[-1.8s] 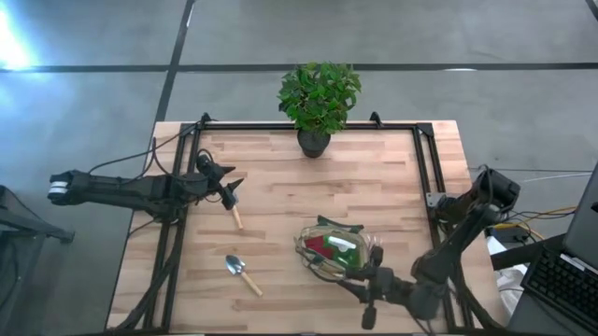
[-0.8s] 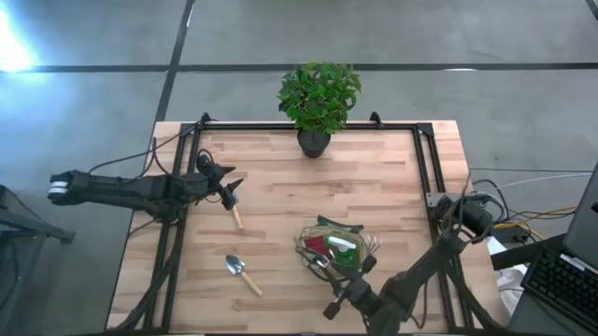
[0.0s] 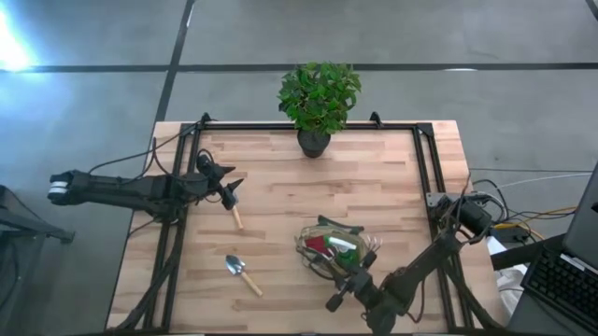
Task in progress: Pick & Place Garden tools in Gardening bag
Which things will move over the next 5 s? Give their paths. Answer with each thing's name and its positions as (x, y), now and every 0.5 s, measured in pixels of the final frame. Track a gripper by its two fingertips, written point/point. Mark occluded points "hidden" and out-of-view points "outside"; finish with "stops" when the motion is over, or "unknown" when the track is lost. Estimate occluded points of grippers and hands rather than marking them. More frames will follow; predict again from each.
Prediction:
robot's right gripper: (326, 259)/(328, 256) (319, 268)/(321, 265) (321, 266)/(323, 262) (324, 269)/(326, 266) (322, 267)/(324, 264) (324, 268)/(325, 265) (324, 270)/(325, 267) (322, 271)/(325, 264) (323, 274)/(327, 265) (323, 276)/(327, 268) (323, 278)/(327, 270)

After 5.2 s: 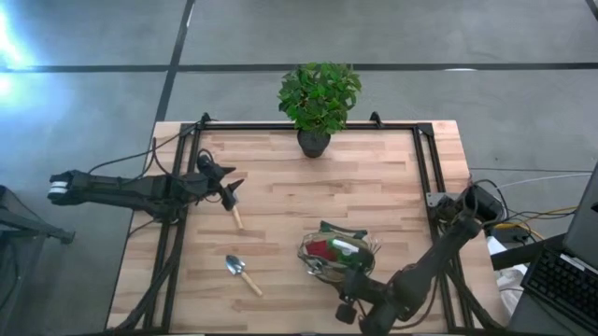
robot's left gripper: (235, 169)/(243, 180) (238, 174)/(244, 185) (231, 177)/(239, 186) (212, 185)/(223, 189) (211, 195)/(222, 196) (217, 200)/(228, 200) (219, 200)/(229, 200) (222, 199)/(232, 200) (224, 198)/(234, 199) (227, 196)/(229, 196) (232, 194)/(232, 194)
robot's right gripper: (328, 279)/(331, 270) (366, 268)/(368, 264) (387, 250)/(387, 250) (412, 243)/(412, 243) (413, 234)/(414, 234) stops

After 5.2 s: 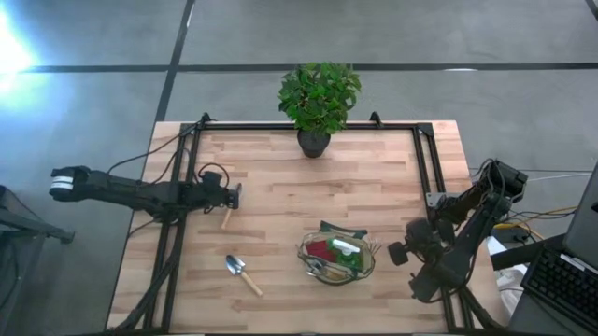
narrow wooden-handled trowel: (232, 205) (232, 205) (232, 207) (233, 207) (235, 207) (244, 206) (260, 207) (271, 214) (280, 215) (291, 213) (304, 212)
robot's left gripper: (232, 194)/(232, 194) (235, 192)/(235, 192) (238, 199)/(238, 199) (242, 199)/(242, 199) (240, 203)/(240, 203) (254, 197)/(254, 197) (269, 199)/(269, 199) (279, 206)/(279, 206) (288, 212)/(288, 212) (297, 205)/(297, 205) (312, 205)/(312, 205)
robot's right gripper: (407, 228)/(408, 228) (397, 220)/(397, 220) (395, 222)/(395, 222) (395, 222)/(395, 222) (395, 222)/(395, 222) (395, 222)/(395, 222) (395, 222)/(395, 222) (393, 221)/(394, 220) (385, 218)/(386, 218) (362, 214)/(362, 214) (356, 217)/(359, 214)

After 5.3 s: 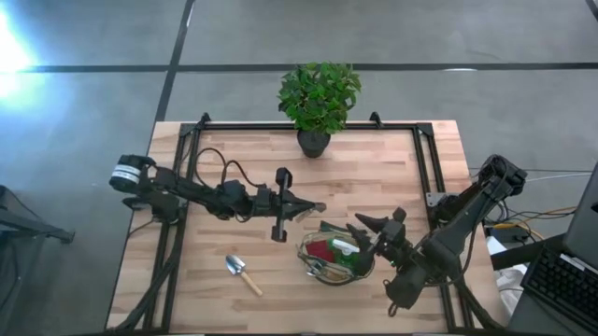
narrow wooden-handled trowel: (311, 211) (311, 217) (310, 223) (310, 225) (310, 225) (313, 226) (321, 228) (332, 245) (354, 269) (351, 275) (352, 269)
robot's left gripper: (314, 205)/(314, 205) (314, 208)/(314, 208) (314, 215)/(314, 215) (314, 220)/(314, 220) (314, 220)/(314, 220) (316, 220)/(314, 224) (311, 211)/(307, 228) (293, 197)/(291, 217) (287, 191)/(287, 211) stops
robot's right gripper: (347, 224)/(355, 215) (328, 221)/(336, 211) (317, 222)/(324, 211) (314, 217)/(318, 210) (314, 216)/(314, 216) (315, 216)/(315, 215) (322, 213)/(322, 213) (338, 232)/(338, 232) (360, 259)/(360, 258) (356, 276)/(356, 276) (359, 267)/(359, 267)

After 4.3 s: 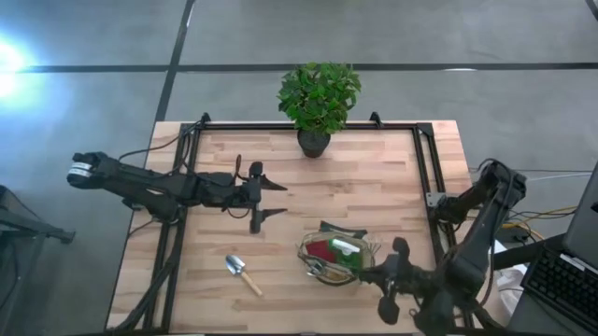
narrow wooden-handled trowel: (350, 277) (351, 271) (354, 266) (356, 264) (355, 265) (355, 266) (352, 268) (349, 269) (346, 269) stops
robot's right gripper: (360, 271)/(360, 271) (357, 270)/(357, 270) (362, 263)/(362, 262) (366, 256)/(366, 256) (363, 258)/(363, 258) (363, 263)/(363, 263) (361, 266)/(361, 266) (354, 268)/(355, 268) (354, 269)/(354, 269) (354, 266)/(354, 266) (352, 264)/(352, 264)

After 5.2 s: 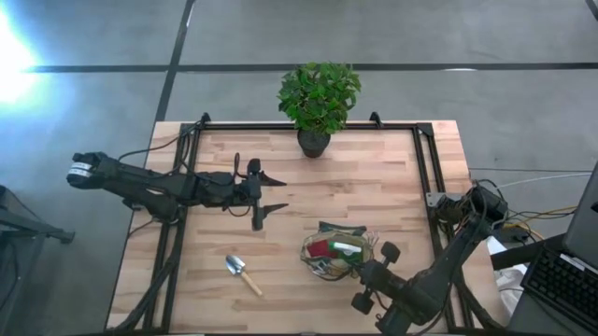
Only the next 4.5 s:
robot's left gripper: (286, 185)/(288, 204) (286, 185)/(288, 204) (286, 185)/(288, 204) (285, 186)/(286, 205) (270, 198)/(270, 215) (248, 221)/(241, 237) (248, 248)/(237, 263) (251, 263)/(239, 276) (248, 268)/(236, 280) (250, 270)/(239, 281)
robot's right gripper: (353, 264)/(353, 264) (359, 266)/(363, 260) (359, 270)/(365, 262) (362, 272)/(368, 262) (370, 266)/(375, 256) (377, 250)/(380, 243) (377, 244)/(380, 239) stops

